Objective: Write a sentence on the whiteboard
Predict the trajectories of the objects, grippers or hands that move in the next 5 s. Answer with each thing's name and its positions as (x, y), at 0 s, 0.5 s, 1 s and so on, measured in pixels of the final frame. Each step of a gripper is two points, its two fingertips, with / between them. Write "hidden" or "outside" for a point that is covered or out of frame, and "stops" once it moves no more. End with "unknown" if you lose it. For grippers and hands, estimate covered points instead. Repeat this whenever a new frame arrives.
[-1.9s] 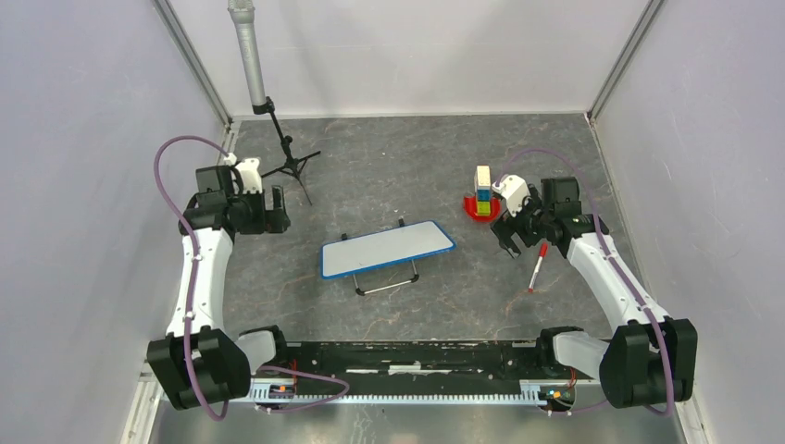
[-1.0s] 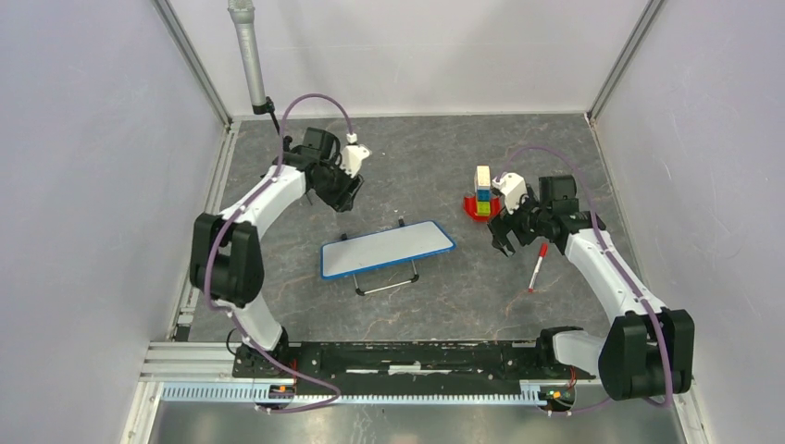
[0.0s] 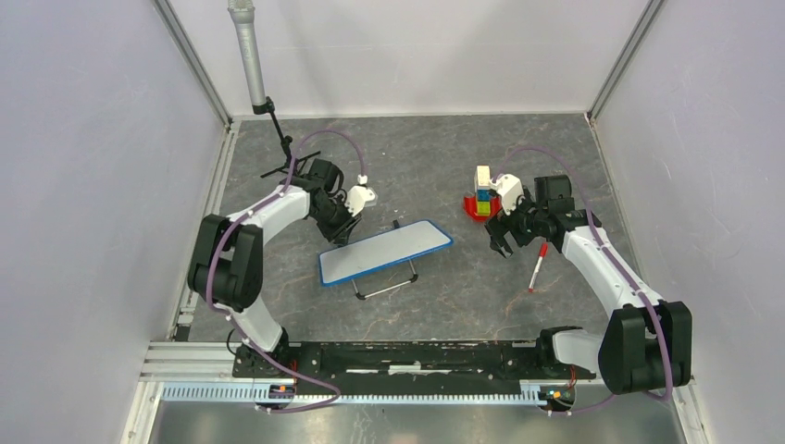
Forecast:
blue-framed whiteboard: (385, 253) (391, 260) (391, 260) (391, 260) (393, 263) (407, 263) (421, 238) (418, 211) (421, 202) (440, 208) (460, 212)
robot's left gripper: (343, 238)/(347, 243) (341, 250)/(343, 260) (371, 204)/(365, 224) (394, 222)/(384, 238) (401, 230)/(396, 237) (399, 233)/(399, 233) (390, 224)/(390, 224) (370, 216)/(370, 216) (365, 224)/(365, 224) (390, 242)/(391, 243) (419, 247)/(429, 252)
robot's right gripper: (492, 245)/(514, 222) (493, 245)/(515, 222) (493, 246)/(515, 222) (494, 252)/(516, 229) (494, 253)/(516, 229) (495, 254)/(516, 230) (497, 253)/(520, 230) (516, 238)/(544, 222) stops

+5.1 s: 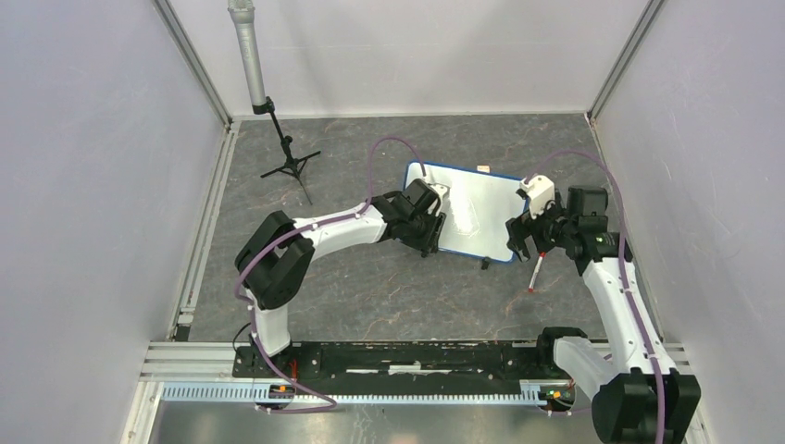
blue-framed whiteboard: (465, 211) (465, 211) (465, 211) (465, 211) (455, 215) (443, 221) (430, 229) (425, 237) (423, 238) stops
robot's left gripper: (426, 246)/(436, 251) (424, 226)/(436, 230) (364, 174)/(380, 173) (350, 169)/(366, 166) (348, 169)/(365, 166) (336, 169)/(356, 165) (311, 169)/(343, 160) stops
robot's right gripper: (509, 243)/(537, 223) (497, 254)/(518, 241) (488, 272)/(506, 267) (483, 261)/(500, 258) (486, 260)/(496, 258) (489, 256)/(489, 256) (471, 267)/(472, 267) (471, 272)/(472, 271) (471, 272)/(472, 272) (471, 279)/(479, 268) (472, 273)/(472, 273)

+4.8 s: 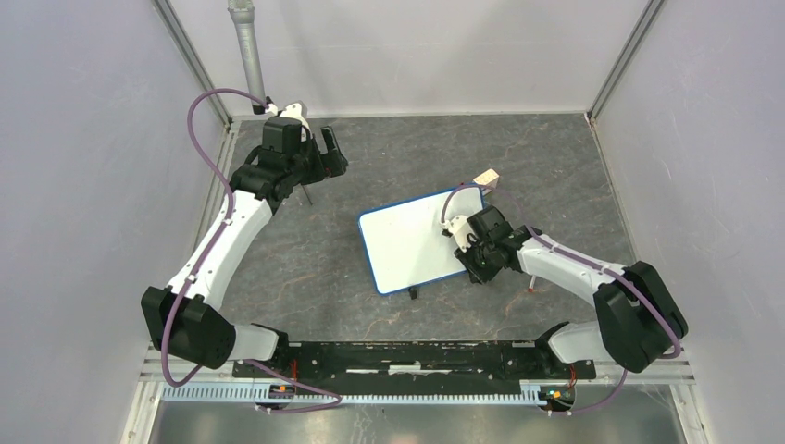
blue-framed whiteboard: (423, 239) (416, 245) (415, 254) (414, 263) stops
white marker pen: (537, 269) (537, 269) (537, 269) (537, 269) (537, 269) (537, 269) (535, 269) (516, 204) (460, 225) (450, 260) (448, 272)
red marker cap: hidden hidden hidden hidden (543, 250) hidden (530, 249) (505, 186) (446, 212) hidden hidden
robot's left gripper: (313, 170)/(344, 162) (313, 168)/(344, 160) (314, 169)/(345, 161) (326, 171)/(356, 167) (321, 170)/(352, 169) (315, 170)/(346, 166) (318, 169)/(348, 165) (344, 164)/(369, 172) (392, 192)/(395, 232) (415, 235)/(400, 264) (421, 246)/(408, 263)
robot's right gripper: (473, 278)/(476, 274) (469, 281)/(469, 281) (466, 301)/(479, 286) (464, 289)/(484, 265) (511, 253)/(543, 241) (526, 270)/(548, 265) (534, 276)/(539, 275) (523, 214)/(523, 214) (463, 231)/(463, 231) (445, 258)/(445, 258) (436, 276)/(436, 276)

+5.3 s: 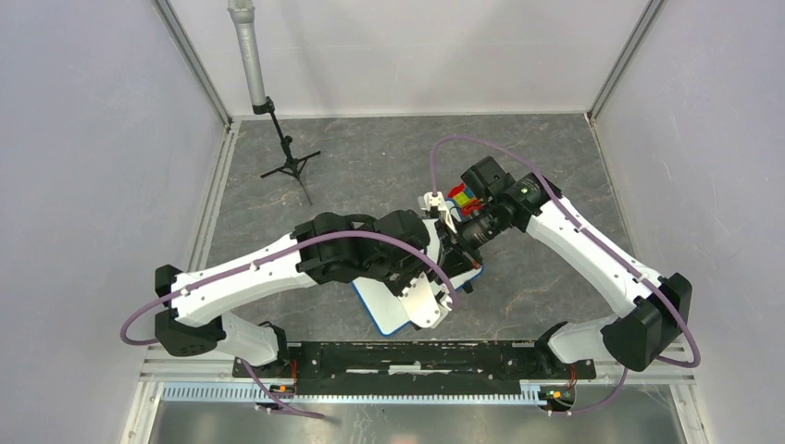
white marker pen: (446, 274) (423, 246) (416, 226) (417, 218) (421, 216) (425, 218) (425, 221) (425, 221) (426, 221) (432, 219) (457, 201)
red marker cap: hidden hidden (387, 227) (388, 223) (393, 221) (397, 223) (396, 226) (396, 225) (397, 224) (390, 223) (361, 212)
robot's left gripper: (416, 256)/(412, 261) (401, 245)/(401, 245) (389, 228)/(389, 228) (393, 231)/(393, 231) (400, 225)/(400, 225) (402, 228)/(402, 228) (400, 232)/(400, 232) (400, 232)/(400, 232) (400, 229)/(400, 229) (402, 228)/(402, 228) (355, 218)/(355, 218)
robot's right gripper: (435, 278)/(435, 277) (444, 254)/(445, 222) (435, 229)/(441, 192) (420, 233)/(418, 207) (417, 226)/(415, 214) (415, 224)/(415, 219) (415, 230)/(415, 218) (415, 227)/(414, 218) (414, 226)/(414, 218) (419, 218)/(419, 217) (459, 196)/(459, 194)

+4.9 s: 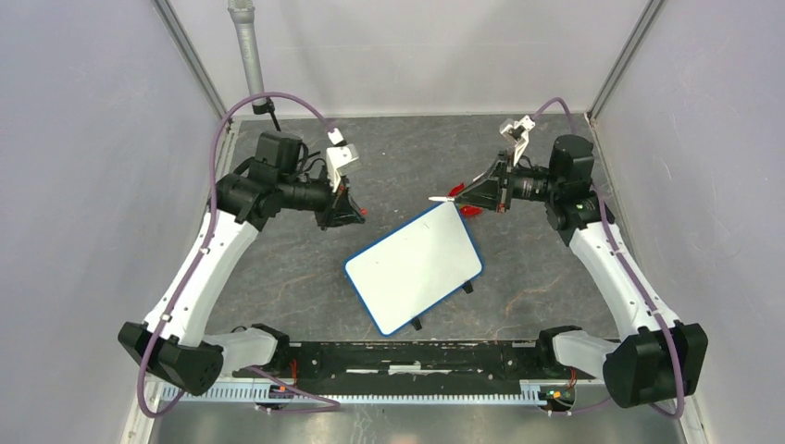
white marker pen: (456, 199) (462, 210) (465, 224) (458, 233) (451, 232) (450, 231) (452, 236) (455, 239) stops
red marker cap: (361, 212) hidden hidden (303, 269) stops
robot's left gripper: (365, 217)/(365, 217) (321, 240)/(321, 240) (310, 260)/(310, 260) (307, 260)/(314, 265) (318, 242)/(329, 252) (364, 216)/(372, 225) (405, 229)/(407, 231) (420, 239)/(420, 239) (409, 228)/(413, 233) (389, 232)/(394, 238) (405, 237)/(405, 237)
robot's right gripper: (455, 197)/(456, 196) (464, 207)/(464, 205) (465, 221)/(466, 219) (457, 232)/(458, 230) (448, 232)/(448, 230) (449, 228)/(449, 226) (452, 233)/(452, 231) (454, 236)/(454, 234) stops

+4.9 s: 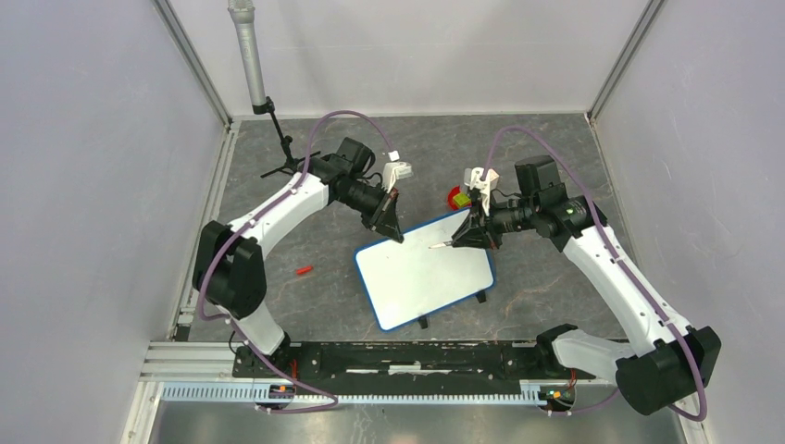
blue-framed whiteboard: (424, 270) (430, 263) (437, 258) (441, 262) stops
white marker pen: (453, 243) (454, 245) (455, 245) (455, 245) (451, 244) (429, 249) (418, 250) (414, 248) stops
robot's left gripper: (403, 239)/(403, 239) (410, 232)/(410, 232) (416, 224)/(416, 224) (420, 231)/(420, 231) (406, 224)/(411, 229) (381, 228)/(387, 233) (385, 233)/(386, 234) stops
robot's right gripper: (452, 240)/(453, 238) (453, 242)/(453, 240) (453, 243)/(454, 241) (454, 243)/(454, 241) (452, 243)/(453, 241) (428, 243)/(428, 241) (414, 248)/(414, 245) (410, 246)/(410, 244) (409, 240)/(409, 238) (409, 237)/(409, 235) (402, 242)/(403, 240)

